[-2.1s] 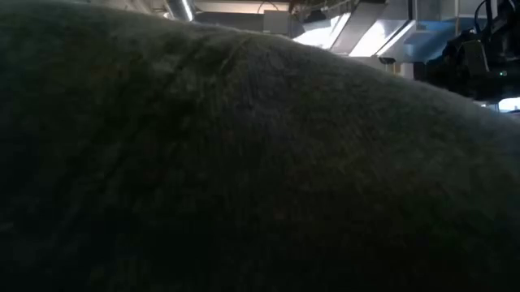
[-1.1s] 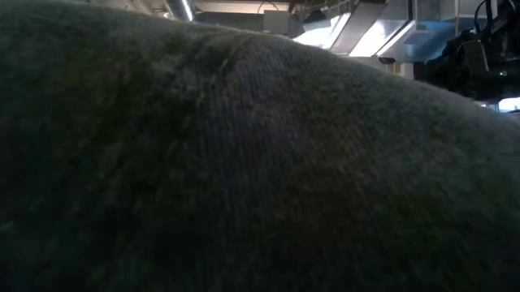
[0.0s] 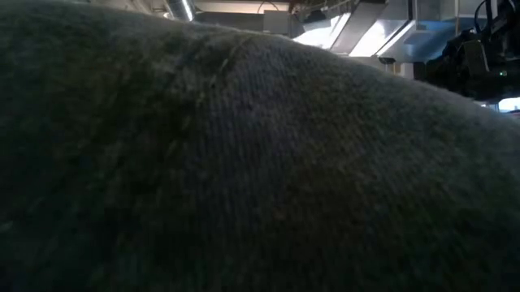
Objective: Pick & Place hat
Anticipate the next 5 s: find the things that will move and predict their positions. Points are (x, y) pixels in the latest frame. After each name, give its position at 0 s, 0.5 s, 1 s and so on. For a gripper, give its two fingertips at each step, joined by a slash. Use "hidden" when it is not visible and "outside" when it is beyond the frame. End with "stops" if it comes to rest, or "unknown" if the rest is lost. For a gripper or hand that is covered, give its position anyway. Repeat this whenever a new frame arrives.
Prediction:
right gripper: outside outside outside outside outside (413, 80)/(422, 82) (397, 67)/(408, 70) (379, 62)/(388, 68) outside outside outside

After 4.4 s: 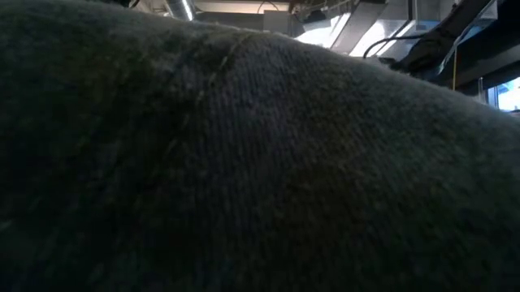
right gripper: outside outside outside outside outside outside (297, 44)/(312, 49) (276, 40)/(293, 46) (261, 39)/(280, 46) outside outside

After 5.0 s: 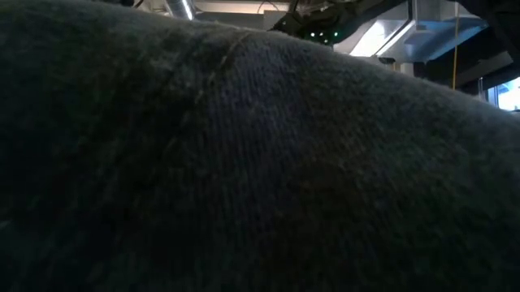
right gripper: outside outside outside (309, 52)/(323, 54) (328, 57)/(342, 58) (357, 63)/(370, 67) outside outside outside outside outside

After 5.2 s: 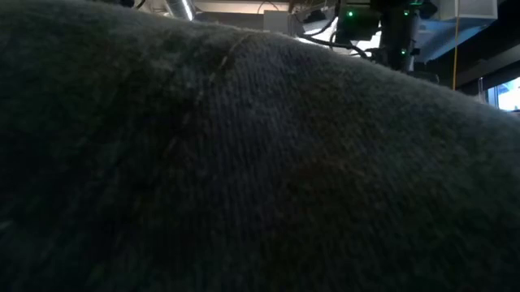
right gripper: outside outside outside outside outside outside outside (299, 38)/(312, 41) (296, 50)/(310, 54) outside outside

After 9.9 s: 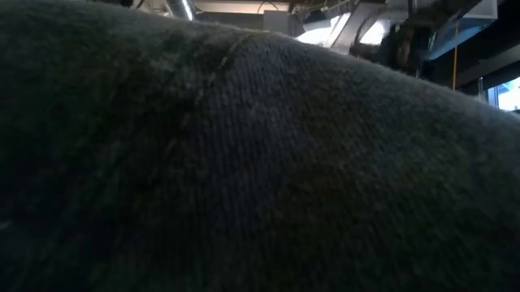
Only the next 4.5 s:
red hat: hidden (302, 21) (286, 25) (265, 20) (247, 16) (242, 14) (238, 13) (237, 14) (246, 15) (255, 17)
right gripper: outside (331, 10)/(349, 15) (297, 8)/(317, 16) (285, 8)/(308, 21) (276, 8)/(302, 26) (279, 7)/(296, 28) (281, 6)/(292, 29) (281, 6)/(292, 30) (282, 7)/(294, 25) (282, 8)/(295, 20)

